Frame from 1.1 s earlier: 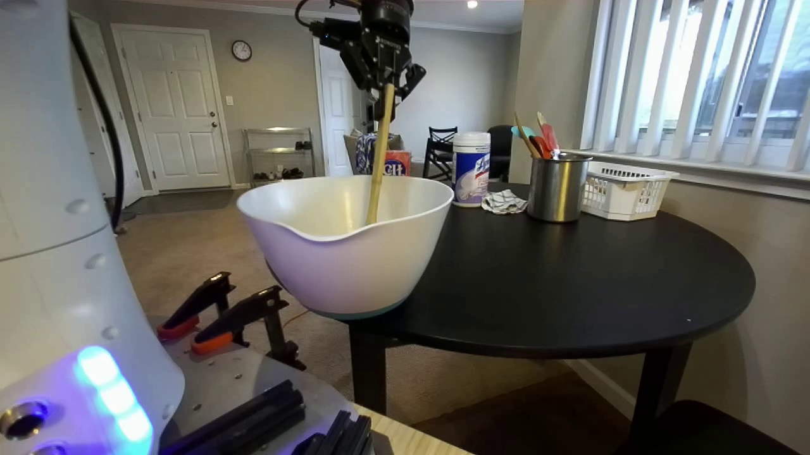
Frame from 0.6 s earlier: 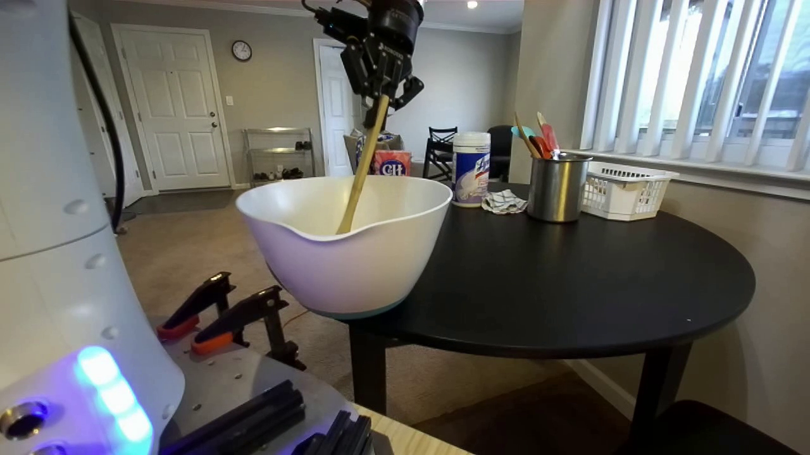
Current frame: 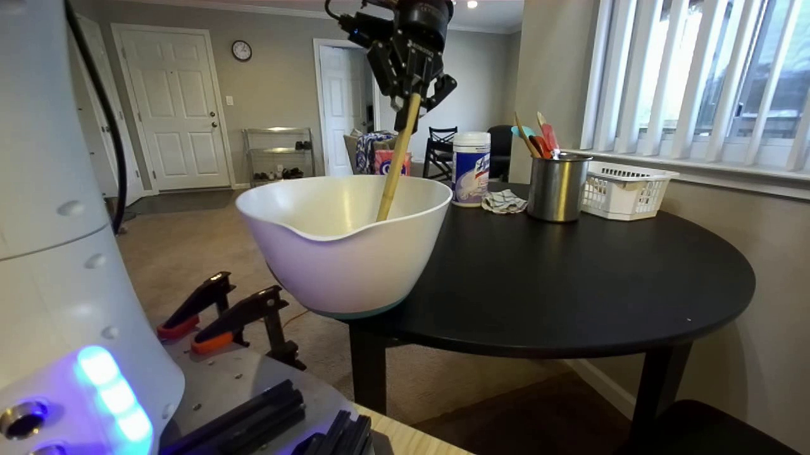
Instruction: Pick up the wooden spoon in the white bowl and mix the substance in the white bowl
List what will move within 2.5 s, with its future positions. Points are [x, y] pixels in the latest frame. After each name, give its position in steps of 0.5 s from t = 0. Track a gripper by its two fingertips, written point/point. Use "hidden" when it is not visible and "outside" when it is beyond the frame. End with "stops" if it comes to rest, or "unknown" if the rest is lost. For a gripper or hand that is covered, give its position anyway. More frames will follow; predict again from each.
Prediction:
wooden spoon: [390, 190] [381, 190] [372, 191] [364, 192] [374, 200] [376, 202]
gripper: [403, 131]/[410, 133] [387, 120]/[394, 122] [356, 119]/[363, 121] [368, 123]/[386, 126] [375, 123]/[418, 129] [374, 119]/[425, 127]

